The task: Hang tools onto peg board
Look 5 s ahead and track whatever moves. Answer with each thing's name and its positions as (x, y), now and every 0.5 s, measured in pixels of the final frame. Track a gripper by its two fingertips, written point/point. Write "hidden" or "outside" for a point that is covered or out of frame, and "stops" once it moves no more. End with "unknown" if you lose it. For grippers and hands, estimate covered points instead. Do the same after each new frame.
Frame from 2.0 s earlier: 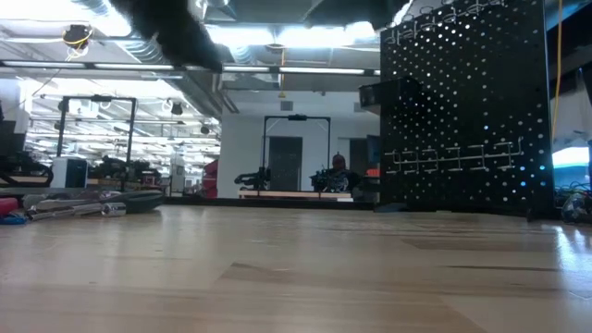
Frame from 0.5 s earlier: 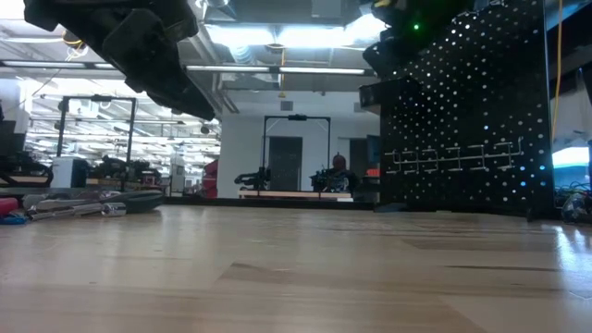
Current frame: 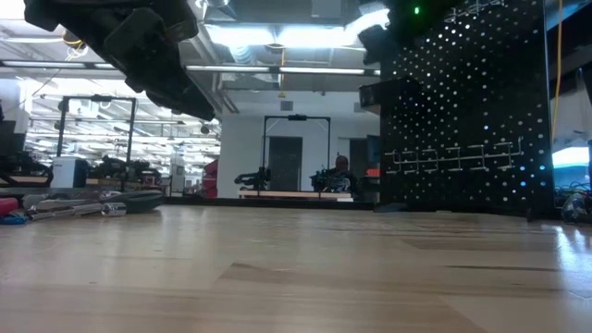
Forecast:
silver metal socket: (114, 210) (114, 210) (114, 210) hidden hidden hidden (156, 157) (235, 53) (268, 4) hidden hidden
robot's left gripper: (212, 116)/(211, 111) (181, 145)/(180, 142) (126, 169)/(130, 168) (122, 198)/(127, 199) (107, 216)/(109, 218) (109, 220)/(109, 221) (167, 156)/(167, 154) (245, 53)/(244, 45) outside outside outside
robot's right gripper: (364, 50)/(379, 43) (341, 3)/(345, 20) (337, 81)/(341, 84) (336, 79)/(341, 82) (336, 79)/(341, 82) (336, 79)/(340, 82) (336, 79)/(340, 83) (310, 41)/(317, 48) outside outside outside

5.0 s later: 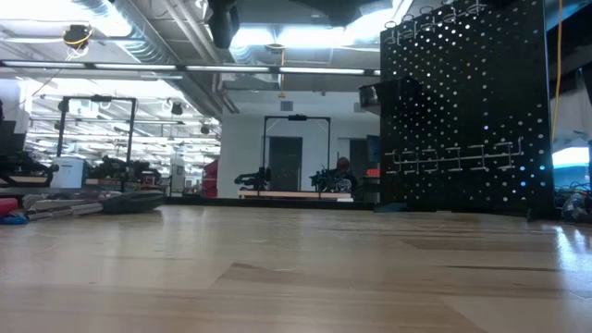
robot's left gripper: outside outside outside outside (223, 42)/(222, 29) (205, 92)/(203, 79) (206, 89)/(205, 77) (206, 90)/(205, 78) (205, 90)/(204, 78) (198, 112)/(199, 100) (171, 122)/(175, 116)
robot's right gripper: outside outside outside outside outside (347, 8)/(354, 5) (372, 57)/(379, 55) (377, 67)/(385, 66) (370, 55)/(389, 54) outside/(358, 11) (352, 25)/(359, 37)

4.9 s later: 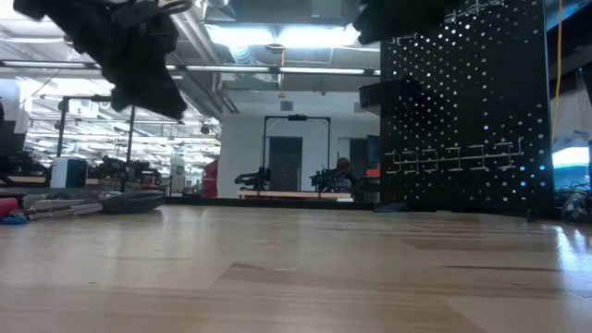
black-handled screwdriver: (104, 205) (104, 205) (104, 205) (107, 204) (147, 158) hidden hidden (258, 3) (265, 7) (264, 13) (275, 13)
gray-handled screwdriver: hidden hidden hidden (121, 205) (134, 204) (143, 203) stops
clear red-handled screwdriver: (69, 198) (69, 198) (69, 198) (72, 197) (81, 199) (85, 201) stops
robot's left gripper: (181, 116)/(185, 109) (150, 157)/(155, 154) (132, 188)/(142, 190) (131, 209)/(140, 214) (174, 173)/(179, 172) (244, 33)/(245, 22) outside outside outside outside outside
robot's right gripper: (350, 15)/(358, 29) (360, 43)/(364, 53) (359, 43)/(363, 52) (359, 43)/(363, 52) (357, 33)/(365, 43) outside/(361, 17) outside outside outside outside outside

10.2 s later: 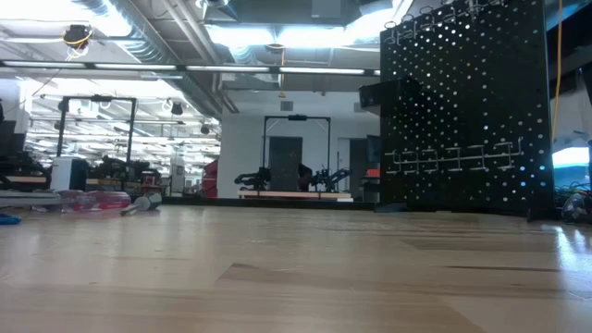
robot's left gripper: outside outside outside outside outside outside outside (258, 9)/outside (244, 56)/(241, 42) (148, 145)/(159, 141) (140, 160)/(155, 161)
robot's right gripper: outside outside outside outside outside outside outside outside (392, 53)/(405, 60) (373, 73)/(383, 89) (373, 75)/(383, 89)

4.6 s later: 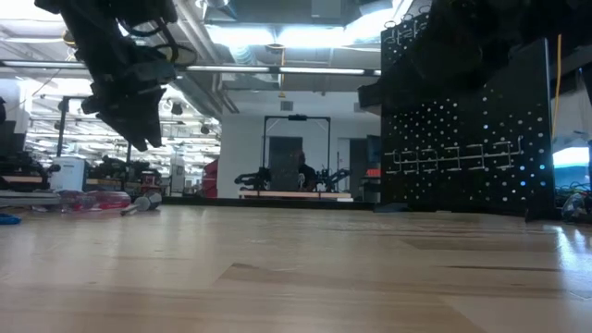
gray-handled screwdriver: (143, 203) (148, 204) (154, 204) (156, 204) (152, 203) (155, 203) (174, 197) (231, 67) (221, 20) (219, 13) (220, 13)
robot's left gripper: (146, 146)/(159, 143) (140, 167)/(156, 169) (153, 197)/(166, 200) (155, 196)/(166, 199) (147, 189)/(163, 192) (157, 204)/(171, 205) (186, 200)/(191, 199) (270, 61)/(270, 54) outside outside outside
robot's right gripper: (373, 74)/(383, 89) (374, 75)/(383, 89) (374, 75)/(383, 89) (375, 75)/(383, 90) (376, 76)/(385, 93) (376, 76)/(385, 93) (370, 65)/(381, 85) outside/(365, 19) outside outside outside

